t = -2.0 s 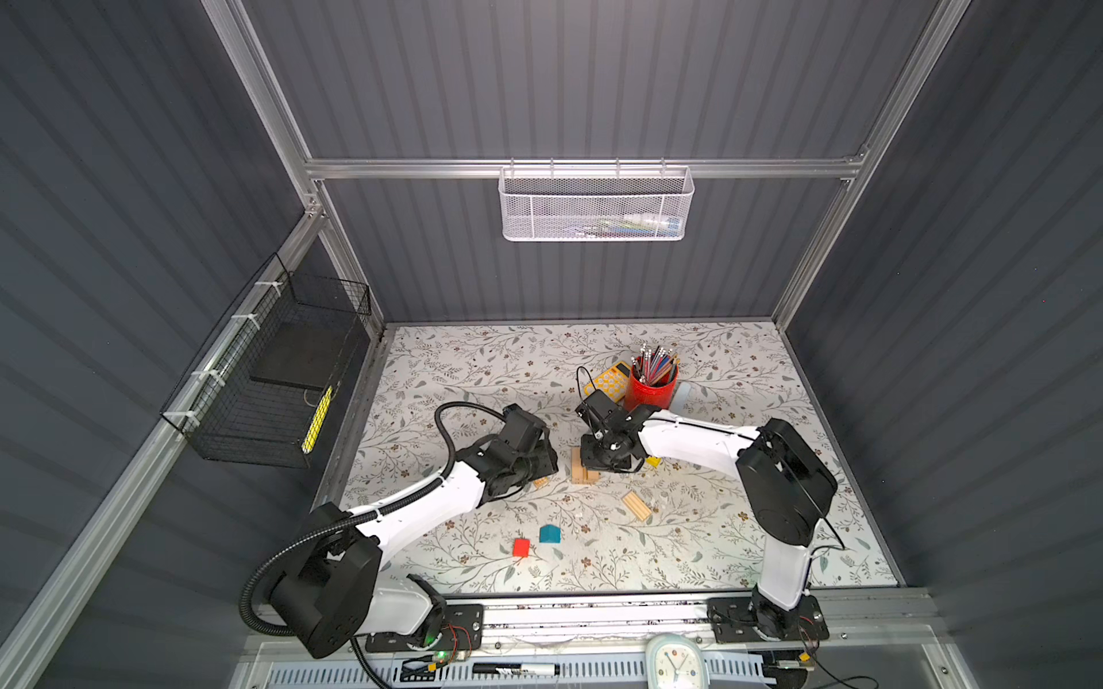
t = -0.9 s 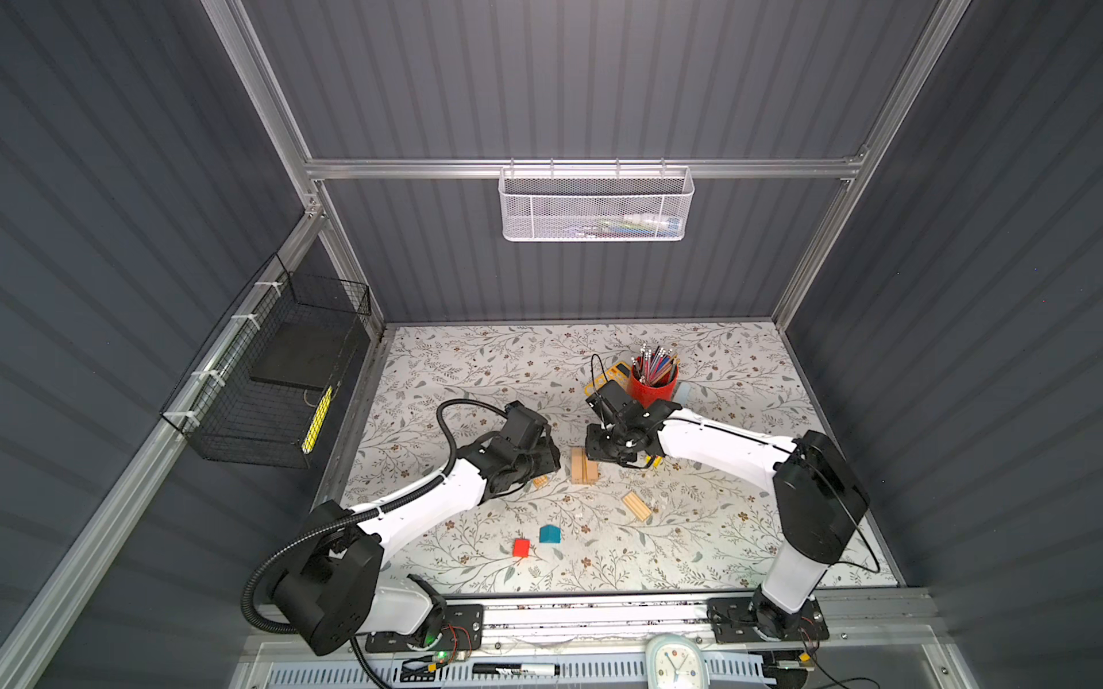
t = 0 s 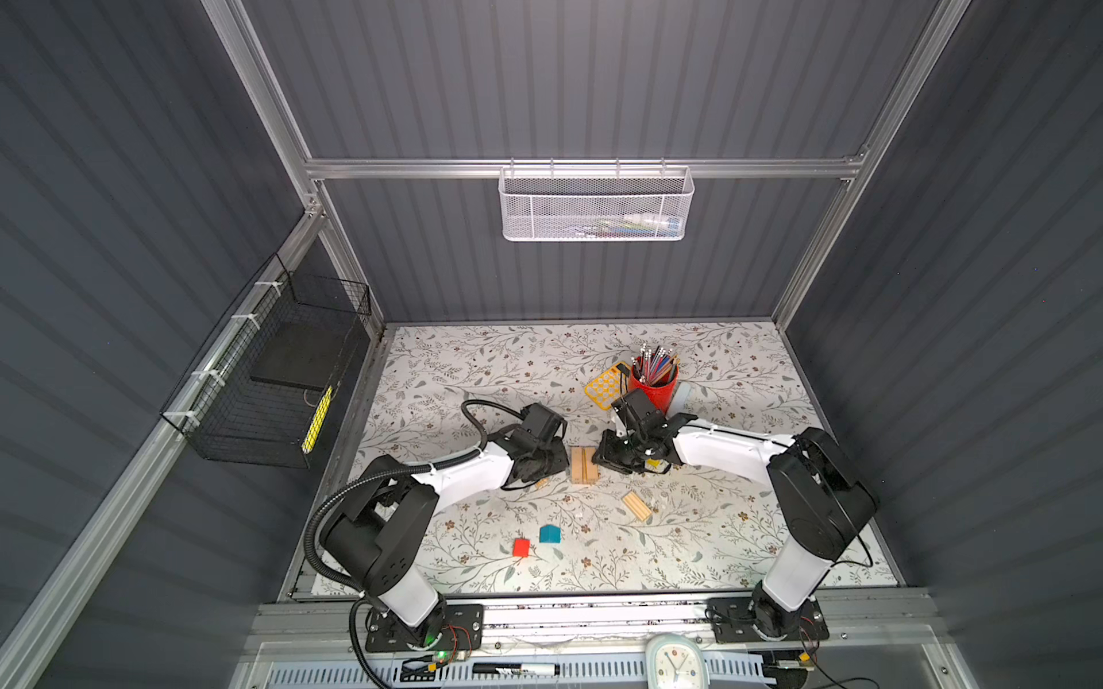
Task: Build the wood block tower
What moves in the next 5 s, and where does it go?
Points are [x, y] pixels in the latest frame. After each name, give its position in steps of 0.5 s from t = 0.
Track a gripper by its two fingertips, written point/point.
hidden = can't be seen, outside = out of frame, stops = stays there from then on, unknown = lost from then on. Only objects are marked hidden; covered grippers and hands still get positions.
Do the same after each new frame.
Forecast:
robot's left gripper: [554, 463]/[564, 459] [561, 464]/[567, 462] [566, 466]/[571, 464] [566, 468]/[571, 466] [566, 466]/[571, 464] [566, 467]/[570, 465] [550, 457]/[557, 455] [542, 461]/[554, 458] [530, 466]/[547, 463] [522, 467]/[541, 463] [520, 466]/[539, 462]
robot's right gripper: [592, 460]/[601, 464] [590, 463]/[598, 466] [590, 464]/[596, 467] [588, 463]/[594, 466] [586, 461]/[594, 464] [589, 460]/[600, 463] [600, 449]/[620, 451] [621, 487]/[657, 490] [621, 508]/[659, 523] [612, 498]/[647, 512] [611, 492]/[644, 501]

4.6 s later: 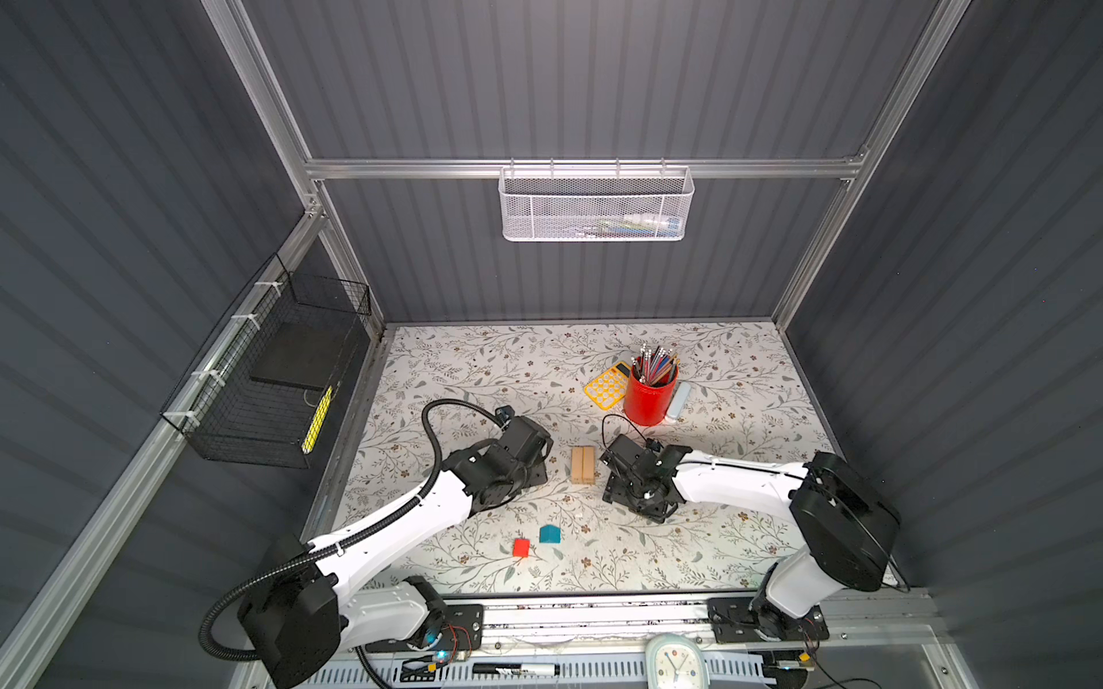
robot's left gripper: [521, 467]/[540, 463] [520, 466]/[539, 462] [519, 466]/[538, 462] [518, 465]/[538, 461] [503, 461]/[523, 455] [488, 468]/[508, 461] stops
robot's right gripper: [611, 495]/[645, 509] [612, 494]/[646, 502] [612, 497]/[643, 504] [615, 494]/[642, 498] [590, 462]/[618, 464] [573, 454]/[600, 454] [571, 456]/[597, 455] stops

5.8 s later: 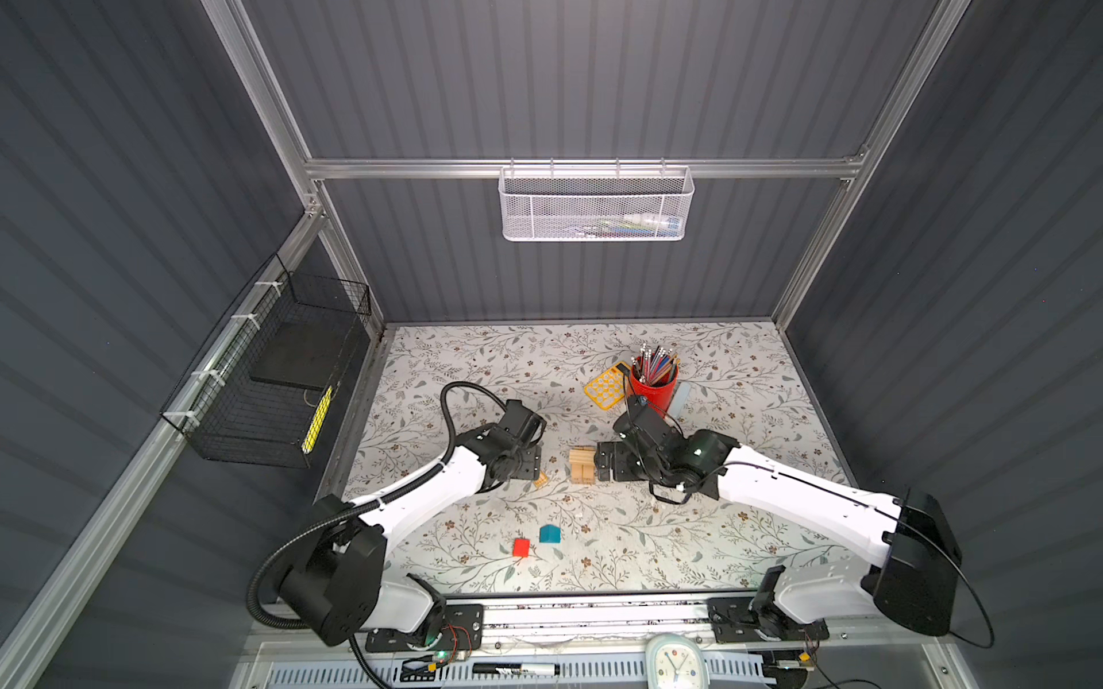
robot's left gripper: [500, 458]/[532, 461] [521, 454]/[552, 462] [528, 465]/[556, 473] [527, 473]/[555, 480] [523, 478]/[555, 489] [516, 473]/[547, 486] [515, 464]/[543, 473] [515, 463]/[541, 469] [514, 465]/[541, 467] stops
robot's right gripper: [595, 459]/[639, 458] [620, 465]/[661, 466] [623, 463]/[664, 464] stops

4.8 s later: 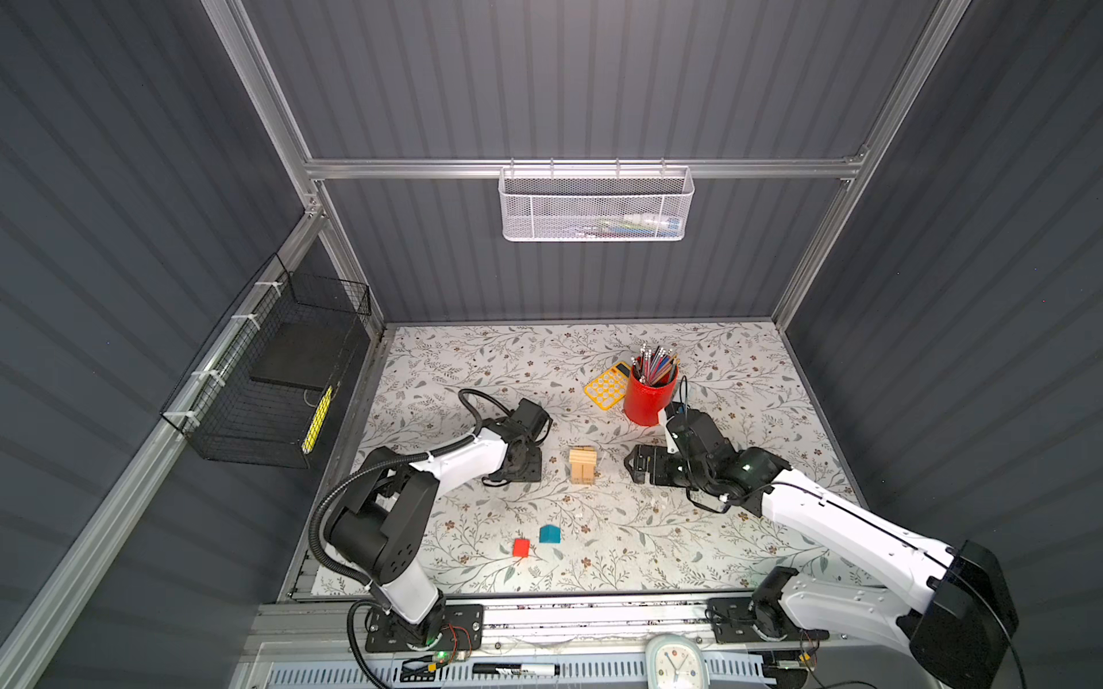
robot's left gripper: [508, 472]/[534, 472] [540, 473]/[567, 470] [564, 474]/[590, 472] [566, 471]/[592, 470] [571, 470]/[597, 470] [572, 469]/[599, 469] [569, 468]/[601, 468] [572, 459]/[602, 460] [571, 460]/[601, 461] [567, 457]/[604, 458] [542, 443]/[589, 442]
robot's right gripper: [625, 462]/[665, 466] [639, 455]/[678, 462] [650, 458]/[687, 468] [651, 456]/[688, 467] [652, 457]/[689, 468] [653, 457]/[689, 469] [654, 458]/[690, 469] [654, 458]/[691, 470] [654, 458]/[691, 470] [657, 459]/[694, 470] [649, 453]/[689, 465]

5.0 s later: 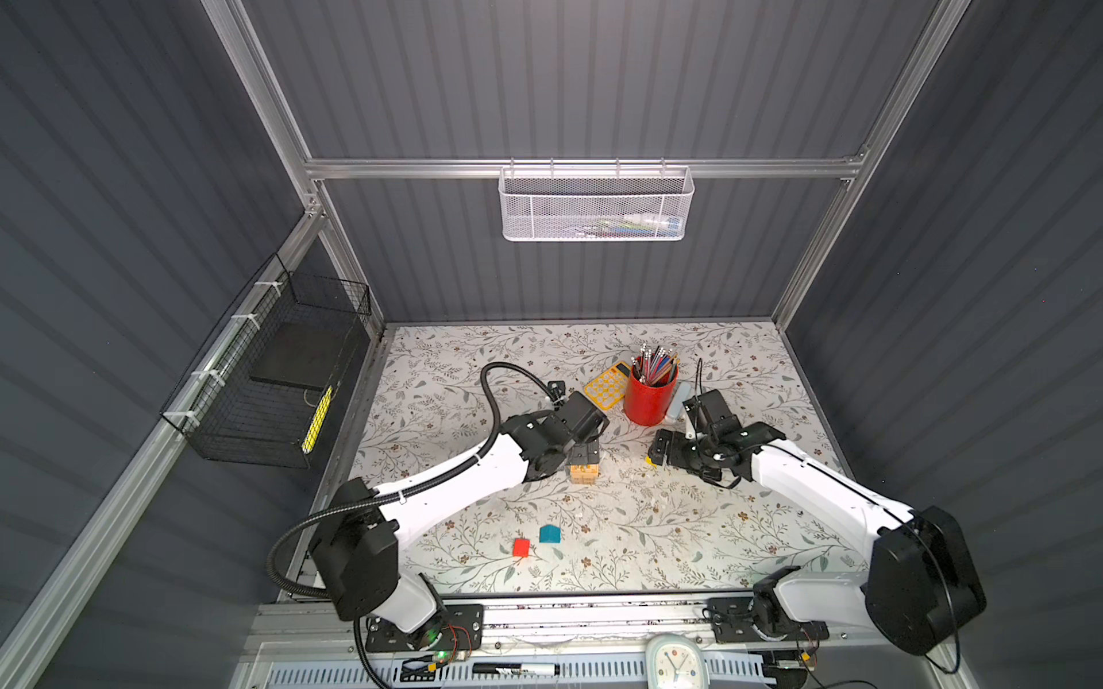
robot's left gripper: [542, 443]/[589, 442] [513, 452]/[560, 447] [506, 451]/[553, 445] [505, 450]/[551, 443] [498, 447]/[544, 439] [489, 461]/[535, 450] [477, 464]/[525, 453] [468, 467]/[516, 455] stops
robot's right gripper: [649, 453]/[689, 465] [637, 449]/[671, 460] [639, 451]/[663, 459] [645, 456]/[658, 460] [648, 455]/[661, 457] [632, 450]/[645, 447] [598, 450]/[604, 439] [586, 458]/[588, 446] [584, 464]/[586, 452] stops

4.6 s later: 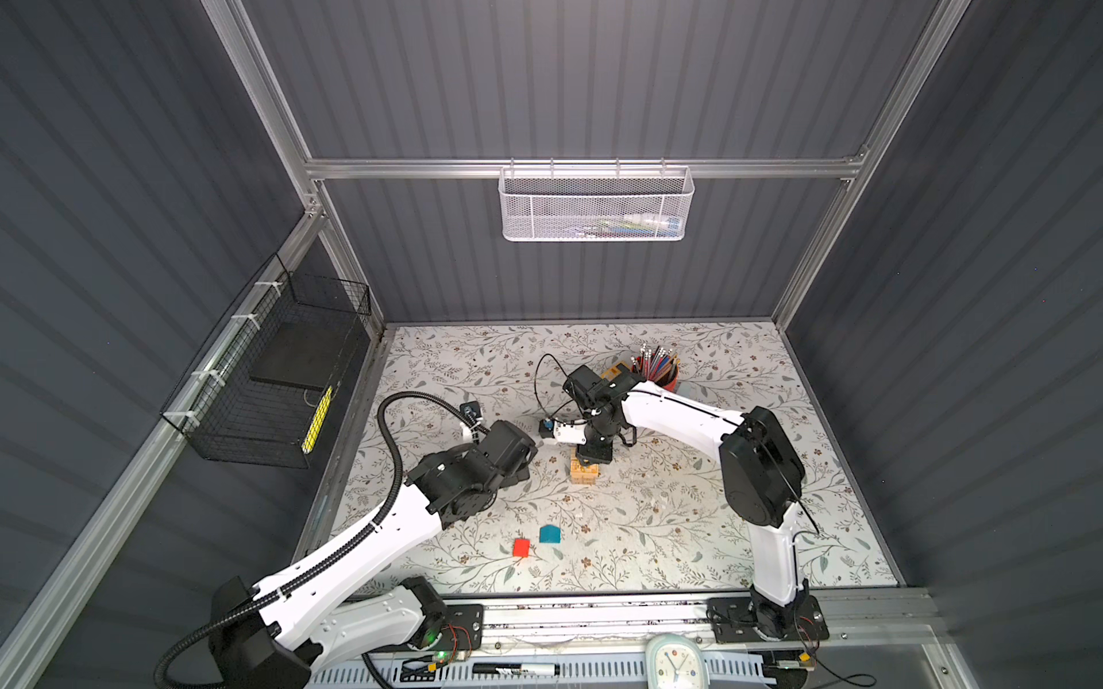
small red cube: [521, 548] [521, 548] [521, 548] [521, 548] [521, 548] [521, 548] [521, 548] hidden hidden hidden [553, 485]
robot's left gripper: [464, 465]/[513, 453] [465, 465]/[513, 453] [465, 465]/[513, 453] [456, 466]/[505, 453] [431, 480]/[483, 464] [414, 489]/[467, 470] [398, 496]/[453, 475] [395, 499]/[450, 477] [393, 499]/[448, 478] [392, 496]/[448, 474] [401, 489]/[457, 470]
robot's right gripper: [582, 466]/[583, 453] [581, 466]/[582, 451] [578, 465]/[580, 448] [570, 444]/[579, 421] [551, 466]/[578, 446] [527, 517]/[554, 493] [518, 557]/[531, 528] [514, 563]/[521, 540] [516, 560]/[521, 541] [522, 548]/[526, 533] [553, 484]/[557, 470]

